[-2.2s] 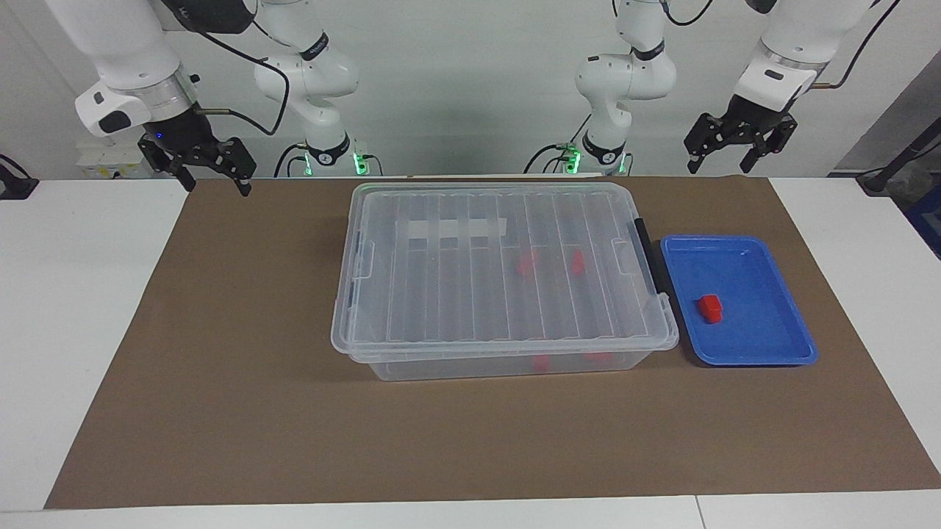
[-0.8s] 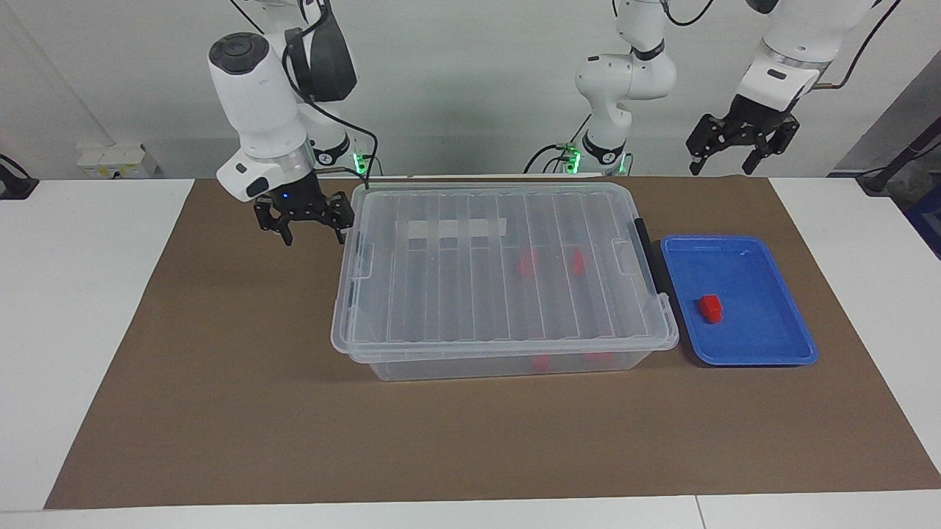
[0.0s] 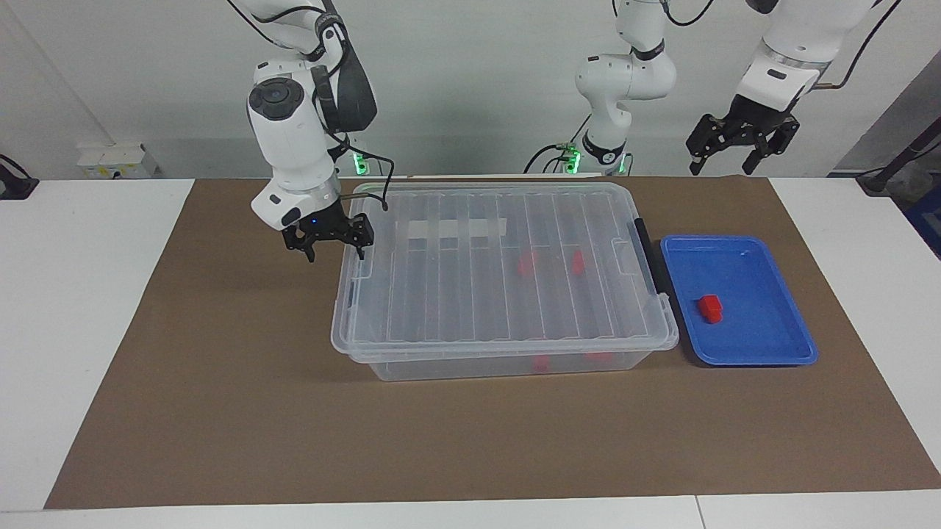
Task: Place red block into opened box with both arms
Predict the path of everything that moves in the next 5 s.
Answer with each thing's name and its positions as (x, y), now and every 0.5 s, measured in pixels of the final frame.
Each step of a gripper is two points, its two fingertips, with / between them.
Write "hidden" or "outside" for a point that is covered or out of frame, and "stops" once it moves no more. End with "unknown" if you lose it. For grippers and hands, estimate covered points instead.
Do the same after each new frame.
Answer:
clear plastic lid: (498, 266) (498, 266) (498, 266) (491, 266) (483, 267) (475, 267) (462, 267) (447, 267) (437, 267) (427, 267) (425, 267)
robot's left gripper: (698, 171)/(747, 170) (698, 171)/(747, 170) (698, 171)/(747, 170) (698, 171)/(747, 170) (698, 171)/(747, 170) (698, 171)/(747, 170) (698, 171)/(747, 170) (698, 171)/(747, 169) (699, 171)/(747, 169) (721, 181)/(767, 177) (724, 211)/(767, 206)
robot's right gripper: (316, 261)/(361, 259) (317, 261)/(361, 259) (315, 261)/(359, 260) (307, 263)/(352, 261) (293, 265)/(338, 264) (283, 266)/(328, 266) (266, 267)/(311, 268) (252, 267)/(297, 269) (243, 266)/(288, 270) (236, 266)/(281, 269) (231, 265)/(276, 268)

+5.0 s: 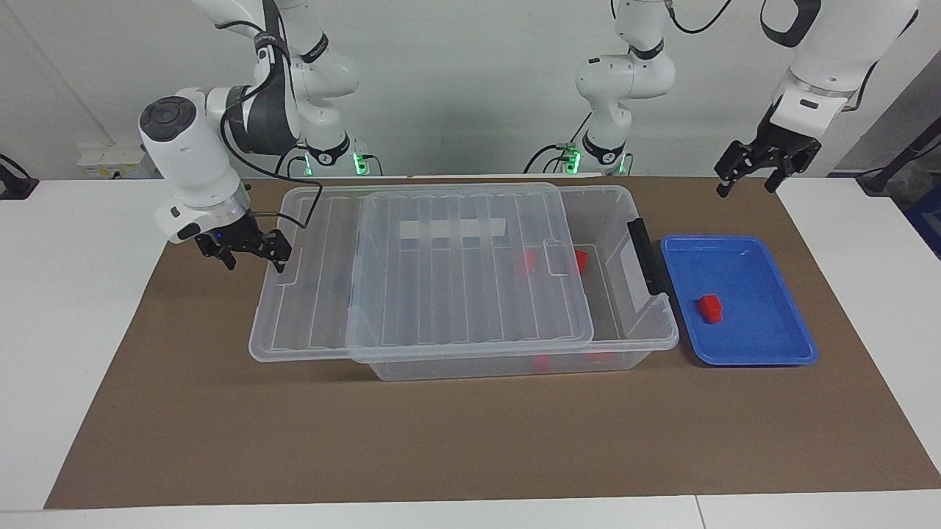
clear plastic lid: (425, 267) (413, 267) (410, 267) (406, 267) (399, 267) stops
red block: (710, 307) (710, 307) (710, 307) (710, 307) (711, 308) (712, 309) (715, 310) (725, 300) (731, 271) (702, 248) (650, 244)
robot's left gripper: (724, 211)/(767, 206) (730, 261)/(772, 258) (720, 283)/(760, 280) (708, 304)/(746, 299) (706, 311)/(743, 305) (705, 314)/(739, 310) (714, 316)/(728, 314) (718, 311)/(732, 309) (737, 271)/(753, 270) (698, 250)/(714, 247) (652, 249)/(668, 245)
robot's right gripper: (231, 265)/(276, 268) (221, 265)/(267, 268) (220, 265)/(265, 268) (217, 264)/(262, 268) (208, 264)/(254, 267) (206, 263)/(252, 266) (202, 262)/(248, 264) (196, 250)/(244, 253) (181, 209)/(233, 212) (179, 192)/(231, 197) (184, 191)/(236, 196)

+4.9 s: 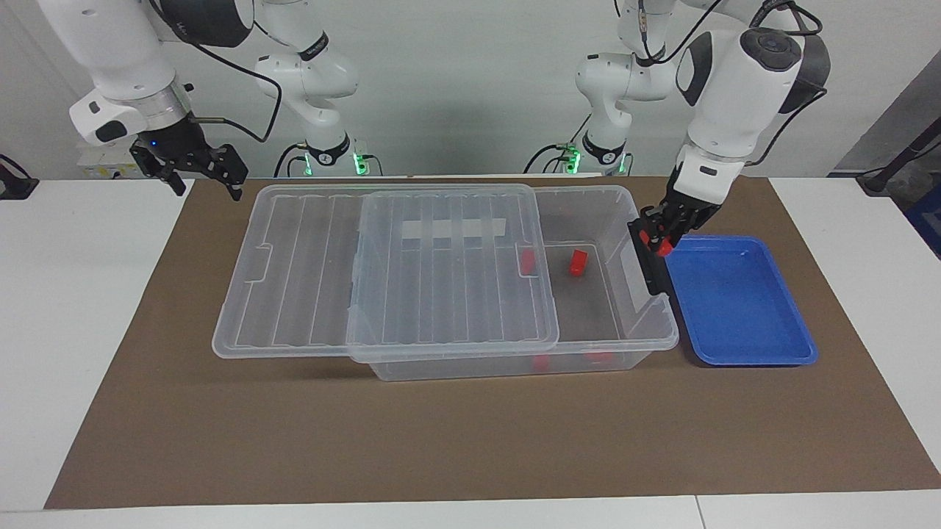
red block: (657, 241) (611, 258) (601, 273) (597, 280) (591, 291) (587, 301) (588, 309) stops
robot's left gripper: (657, 248)/(673, 245) (606, 264)/(621, 260) (597, 283)/(611, 279) (593, 290)/(606, 286) (586, 301)/(599, 297) (583, 315)/(596, 310) (583, 319)/(595, 314) (583, 320)/(596, 315) (575, 320)/(607, 308) (575, 320)/(610, 307) (584, 305)/(620, 291)

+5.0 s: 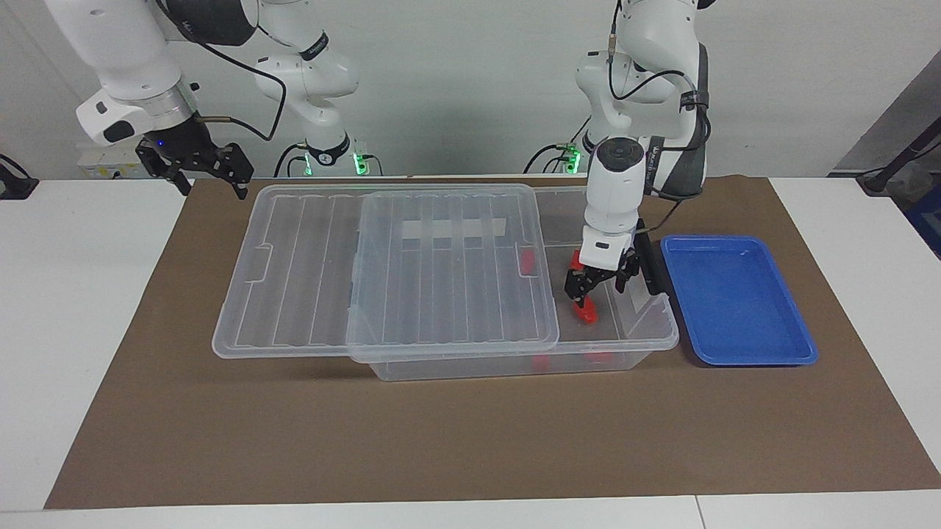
robot's left gripper: (584, 305)/(620, 291) (596, 281)/(634, 265) (631, 242)/(675, 230) (712, 189)/(762, 181) (741, 181)/(792, 177) (739, 181)/(790, 177) (725, 171)/(774, 170) (732, 168)/(780, 167) (715, 168)/(763, 164) (706, 166)/(754, 164) (699, 165)/(748, 163)
robot's right gripper: (189, 191)/(242, 195) (189, 191)/(242, 195) (189, 191)/(242, 195) (189, 191)/(242, 195) (190, 192)/(242, 196) (187, 200)/(238, 203) (181, 235)/(193, 236) (199, 270)/(199, 270) (216, 284)/(217, 284) (232, 285)/(232, 285) (253, 286)/(253, 286)

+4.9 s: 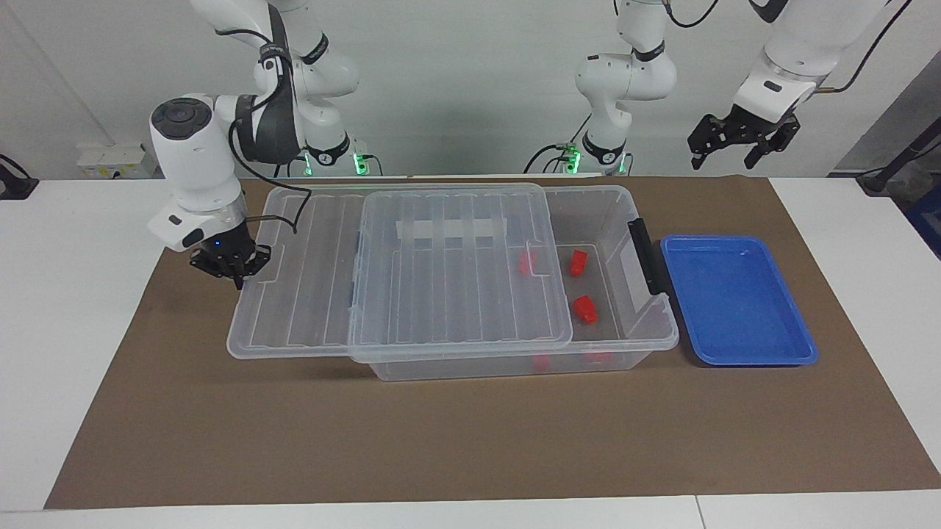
clear plastic lid: (406, 267) (432, 267) (460, 267) (476, 267) (489, 266) stops
robot's right gripper: (248, 286)/(248, 286) (274, 286)/(275, 286) (299, 283)/(300, 283) (318, 281)/(319, 281) (327, 279)/(327, 279) (336, 277)/(337, 277) (336, 277)/(337, 277) (333, 277)/(338, 277) (267, 254)/(308, 251) (225, 222)/(277, 223) (190, 189)/(241, 195)

